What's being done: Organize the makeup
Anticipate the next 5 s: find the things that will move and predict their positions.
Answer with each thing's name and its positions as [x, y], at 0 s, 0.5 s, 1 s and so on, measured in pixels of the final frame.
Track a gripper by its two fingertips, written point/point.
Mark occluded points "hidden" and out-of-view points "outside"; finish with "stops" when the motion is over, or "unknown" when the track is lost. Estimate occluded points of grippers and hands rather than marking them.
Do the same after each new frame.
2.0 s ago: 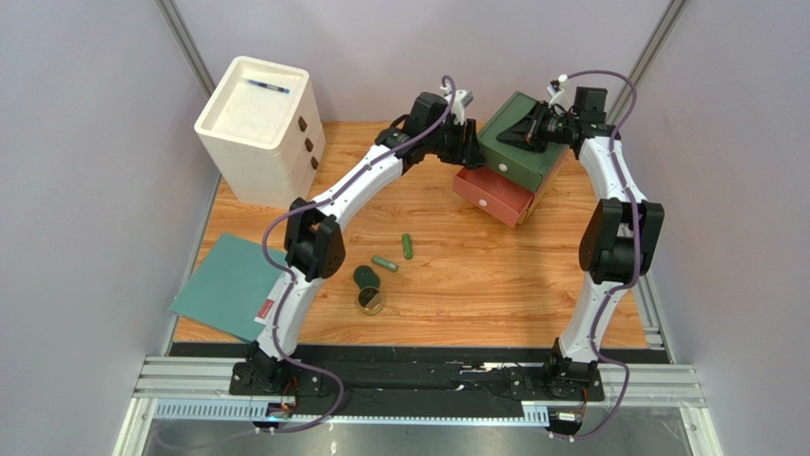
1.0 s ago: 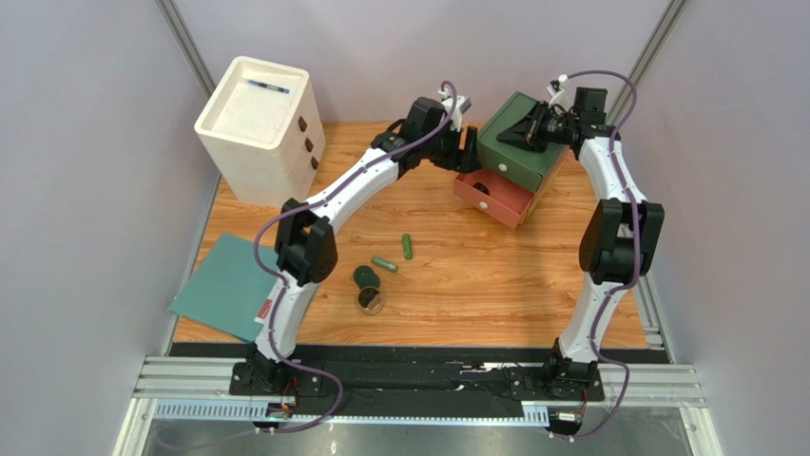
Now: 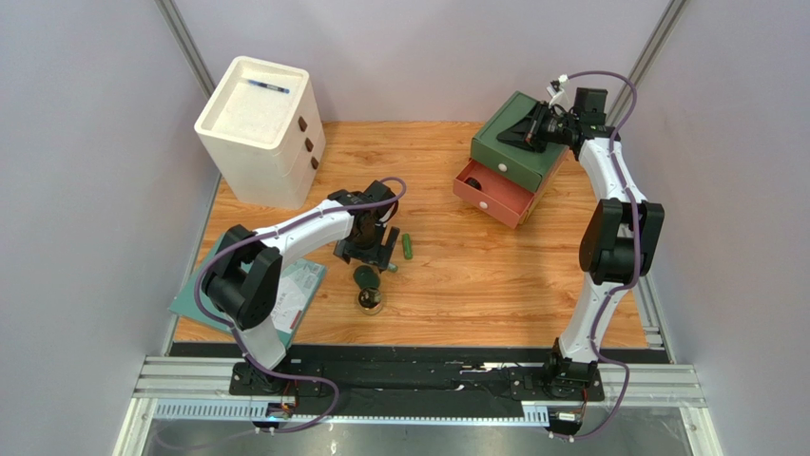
dark green round compact: [366, 277] [366, 277] [364, 279] [369, 264] [413, 206] [464, 175] [489, 178] [498, 192] stops
left gripper: [344, 261]/[382, 269] [353, 273]/[380, 277] [358, 277]/[373, 279] [365, 259]/[373, 261] [408, 201]/[416, 201] [459, 170]/[467, 167] [480, 167]/[492, 162] [476, 172]/[493, 166] [409, 218]/[437, 222] [360, 267]/[394, 280] [354, 294]/[384, 307]

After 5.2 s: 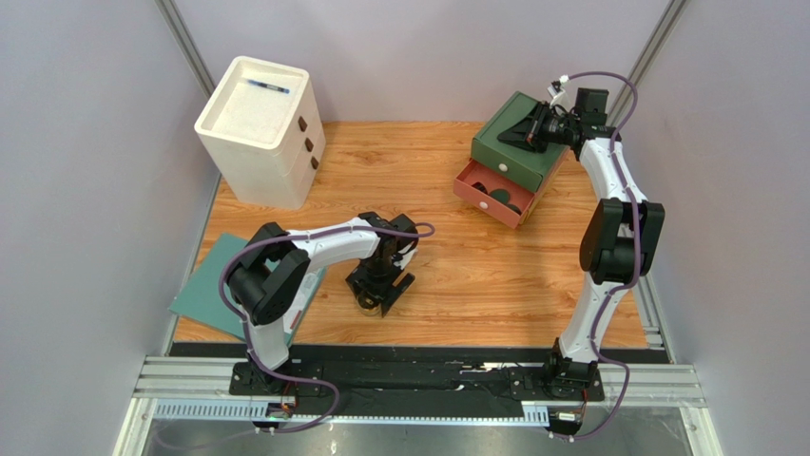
shiny gold-rimmed round jar: [370, 301] [403, 254] [464, 206] [509, 175] [516, 176] [520, 188] [519, 194] [515, 203] [515, 203] [519, 199] hidden
left gripper: [357, 301]/[383, 313] [393, 254]/[415, 265] [455, 210]/[473, 213] [499, 188]/[518, 182] [506, 190]/[527, 182] [510, 202]/[530, 195] [506, 203]/[528, 194] [487, 199]/[507, 190] [452, 195]/[463, 187] [478, 196]/[484, 193] [497, 186]/[503, 183]

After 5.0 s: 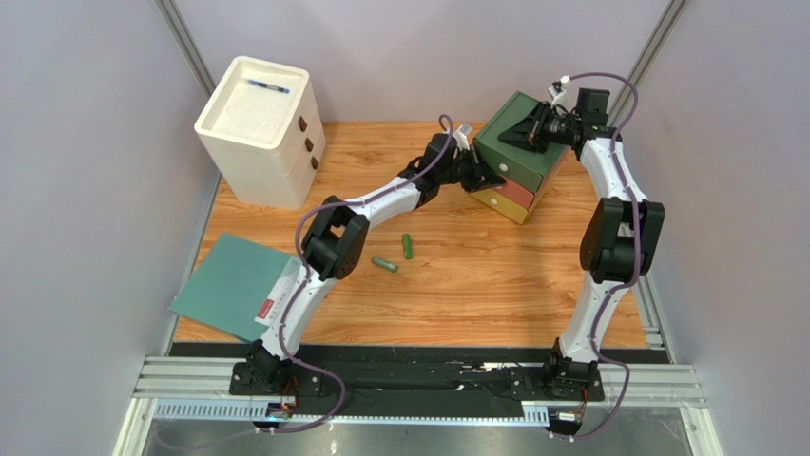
yellow drawer: [502, 196] [502, 196] [502, 196] [502, 196] [502, 196] [501, 197] [499, 200] [494, 204] stops
left gripper: [499, 186]/[504, 182] [480, 207]/[487, 195] [482, 207]/[489, 192] [489, 213]/[495, 199] [493, 209]/[497, 199] [492, 208]/[495, 201] [489, 210]/[492, 204] [484, 217]/[485, 210] [475, 221]/[479, 210] [443, 202]/[455, 185] [390, 220]/[420, 210]

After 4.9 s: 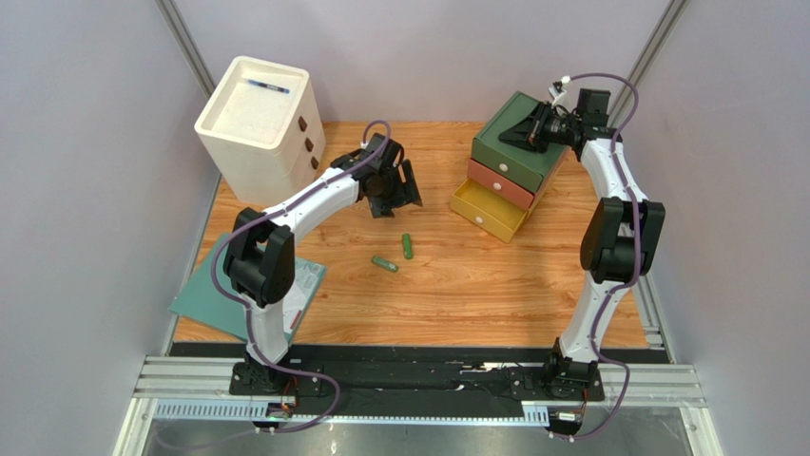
green makeup tube: [408, 246] [408, 246] [406, 245] [426, 228] [460, 189] [480, 193] hidden hidden hidden hidden hidden
left gripper: [391, 216]/[421, 205] [382, 247]/[413, 242] [403, 241]/[410, 241] [423, 223]/[431, 223] [458, 185]/[464, 182] [465, 189]/[489, 175] [456, 194]/[484, 187] [422, 208]/[442, 209] [380, 244]/[397, 257] [379, 262]/[391, 273] [381, 265]/[386, 269]

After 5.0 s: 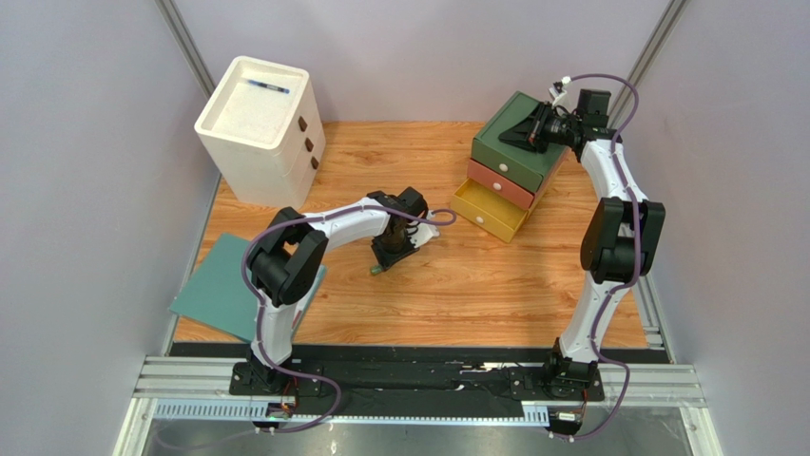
yellow drawer: [490, 208] [490, 208] [490, 208] [490, 208] [490, 208] [490, 208] [490, 208] [490, 208] [493, 205] [500, 197] [502, 195]
green makeup tube: [381, 268] [416, 230] [482, 187] [484, 194] [482, 206] [482, 207] hidden hidden [485, 193] hidden hidden
left gripper: [381, 265]/[386, 269] [416, 228]/[421, 232] [479, 189]/[486, 186] [478, 193]/[485, 190] [470, 201]/[476, 198] [466, 204]/[471, 202] [470, 198]/[477, 194] [462, 209]/[467, 206] [462, 219]/[467, 216] [484, 207]/[488, 203] [477, 201]/[487, 187]

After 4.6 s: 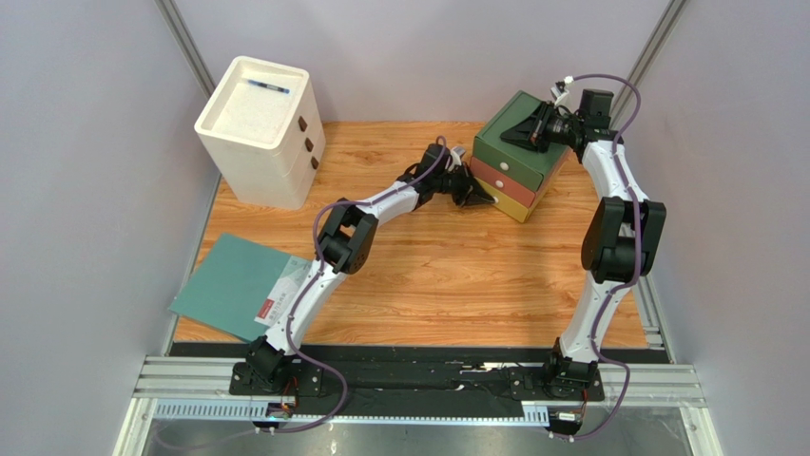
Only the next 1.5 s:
left gripper: [490, 203]/[494, 200] [472, 200]/[485, 182] [435, 144]/[450, 125] [415, 147]/[440, 136]
right gripper: [500, 135]/[501, 139] [501, 134]/[502, 139] [502, 129]/[509, 138] [513, 114]/[530, 133]

